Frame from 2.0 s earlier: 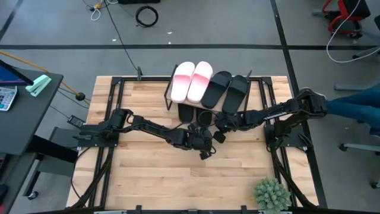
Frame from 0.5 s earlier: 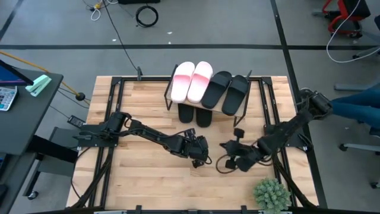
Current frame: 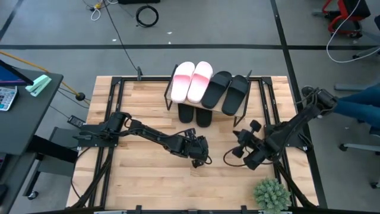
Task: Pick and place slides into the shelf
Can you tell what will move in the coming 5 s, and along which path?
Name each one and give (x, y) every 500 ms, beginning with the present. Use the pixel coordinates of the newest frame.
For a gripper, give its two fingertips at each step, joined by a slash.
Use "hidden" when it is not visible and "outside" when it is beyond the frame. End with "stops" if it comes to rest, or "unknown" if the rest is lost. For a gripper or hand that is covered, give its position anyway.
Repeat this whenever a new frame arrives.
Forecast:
black-framed shoe shelf: (208, 95) (209, 93) (210, 92) (211, 90) stops
black slide sandal: (216, 90) (217, 87) (217, 85) (218, 82) stops
black slide sandal: (235, 95) (236, 91) (237, 88) (238, 85) stops
robot's left gripper: (201, 145)/(201, 145) (201, 144)/(202, 144) (202, 143)/(202, 144) (202, 141)/(202, 141) (202, 141)/(202, 142) (197, 152)/(198, 152) (169, 141)/(169, 141) (139, 119)/(140, 120) (154, 145)/(154, 146) (156, 136)/(155, 137) (156, 136)/(156, 137)
robot's right gripper: (233, 131)/(233, 131) (237, 119)/(237, 119) (242, 109)/(242, 109) (246, 102)/(246, 102) (243, 103)/(243, 103) (232, 132)/(233, 131) (237, 146)/(237, 146) (248, 138)/(248, 137) (244, 162)/(244, 162) (261, 157)/(261, 156) (252, 158)/(252, 157)

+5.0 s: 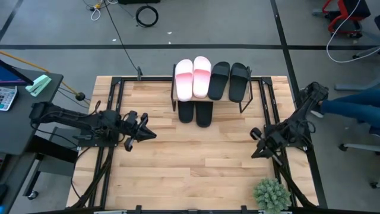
robot's left gripper: (156, 136)/(156, 137) (153, 135)/(152, 136) (152, 128)/(151, 130) (136, 132)/(135, 133) (137, 132)/(136, 133) (139, 125)/(138, 127) (151, 120)/(151, 121) stops

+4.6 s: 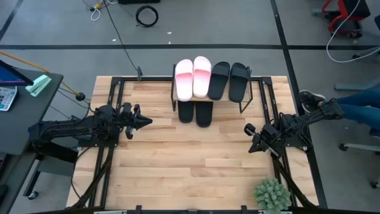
robot's left gripper: (153, 121)/(152, 122) (150, 121)/(150, 122) (148, 125)/(148, 126) (144, 127)/(144, 128) stops

